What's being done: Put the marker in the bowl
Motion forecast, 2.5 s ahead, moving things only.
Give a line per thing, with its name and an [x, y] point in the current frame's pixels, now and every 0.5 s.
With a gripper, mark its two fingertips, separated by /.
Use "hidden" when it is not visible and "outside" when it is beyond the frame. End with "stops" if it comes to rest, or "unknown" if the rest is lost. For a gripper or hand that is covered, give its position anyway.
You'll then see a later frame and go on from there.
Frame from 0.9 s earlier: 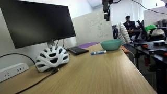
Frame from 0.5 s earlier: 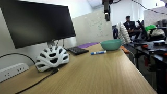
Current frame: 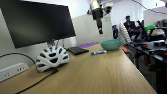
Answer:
blue and white marker: [99, 53] [99, 53] [98, 52] [97, 50] [100, 42] [102, 37]
gripper: [101, 34]/[101, 34] [98, 46]/[98, 48] [97, 53]/[98, 55] [95, 51]/[95, 52] [94, 39]/[95, 39] [108, 38]/[111, 37]

